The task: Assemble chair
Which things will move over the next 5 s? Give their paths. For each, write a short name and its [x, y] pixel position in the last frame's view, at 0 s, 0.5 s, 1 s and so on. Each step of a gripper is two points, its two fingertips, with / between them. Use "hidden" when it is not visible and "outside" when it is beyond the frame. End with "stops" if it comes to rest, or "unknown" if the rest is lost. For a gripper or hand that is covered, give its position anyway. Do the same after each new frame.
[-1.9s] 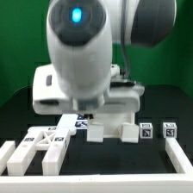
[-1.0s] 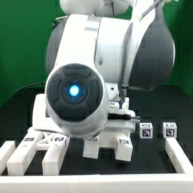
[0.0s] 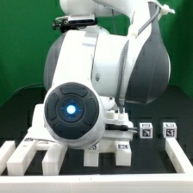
gripper: [83, 133]/[88, 133] [72, 133]/[97, 135] [69, 134]/[98, 136] [65, 134]/[94, 136] [47, 124]/[80, 123] [33, 130]/[63, 129] [37, 136]/[67, 137] [36, 139]/[65, 140] [38, 138]/[68, 139] [30, 141]/[59, 142] [37, 146]/[66, 147]

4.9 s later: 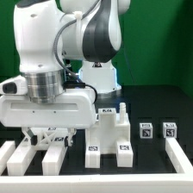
white chair backrest with legs: [42, 147] [42, 147] [43, 147] [44, 147] [41, 138] [57, 106] [76, 84] [92, 84] [99, 88] [102, 92] [106, 94]
gripper: [36, 145]/[65, 146] [42, 148]/[70, 149] [49, 149]/[65, 149] [50, 149]/[63, 149] [47, 140]/[60, 140] [48, 101]/[61, 100] [81, 86]/[95, 86] [103, 82]/[117, 81] [108, 87]/[122, 87] [120, 89]/[133, 89] [118, 94]/[132, 93]

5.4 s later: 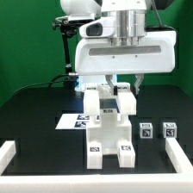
gripper: [118, 95]/[131, 94] [117, 93]/[130, 93] [116, 94]/[129, 94] [117, 94]/[131, 93] [118, 92]/[132, 91] [119, 94]/[132, 94] [119, 95]/[133, 94] [122, 93]/[135, 92] [118, 94]/[131, 94] [117, 94]/[130, 94] [119, 94]/[133, 93]

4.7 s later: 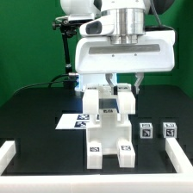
white chair seat with pegs: [110, 139] [110, 139] [108, 138] [107, 138] [95, 144] [92, 147] stops
white chair backrest with legs: [109, 96] [112, 95] [108, 102] [107, 108] [94, 115] [91, 121] stops
gripper: [118, 94]/[131, 94] [120, 93]/[134, 92] [116, 98]/[129, 98] [117, 106]/[130, 106] [104, 114]/[118, 114] [98, 115]/[115, 115] [91, 116]/[122, 115] [92, 114]/[123, 114] [121, 81]/[152, 79] [130, 85]/[160, 84] [150, 101]/[178, 100]

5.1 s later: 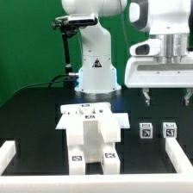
white cube nut with markers: [170, 130] [170, 130] [170, 130] [172, 130] [174, 130] [173, 125] [162, 103] [147, 90] [129, 91] [114, 96] [106, 100]
gripper: [154, 104]/[181, 104] [154, 108]/[182, 108] [163, 123]/[189, 123] [167, 129]/[188, 129] [171, 129]/[183, 129] [168, 123]/[180, 123] [148, 88]/[161, 87] [143, 89]/[155, 88] [119, 91]/[132, 91] [105, 93]/[118, 92] [98, 100]/[111, 99]

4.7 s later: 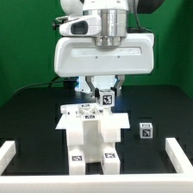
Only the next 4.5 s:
white chair seat with pegs: [93, 147] [93, 147] [93, 147] [92, 148] [92, 148] [92, 148] [92, 148] [92, 148] [91, 148] [88, 148]
white cube nut with markers: [106, 98] [107, 102] [107, 105] [107, 106] [106, 107] [106, 107] [106, 107] [107, 106] [105, 107] [103, 107]
gripper: [98, 97]/[111, 96] [98, 100]/[111, 99] [99, 104]/[112, 103] [99, 104]/[112, 104] [90, 105]/[120, 103] [90, 105]/[120, 103] [90, 105]/[121, 102] [99, 104]/[112, 103] [98, 105]/[112, 104] [100, 105]/[112, 106]

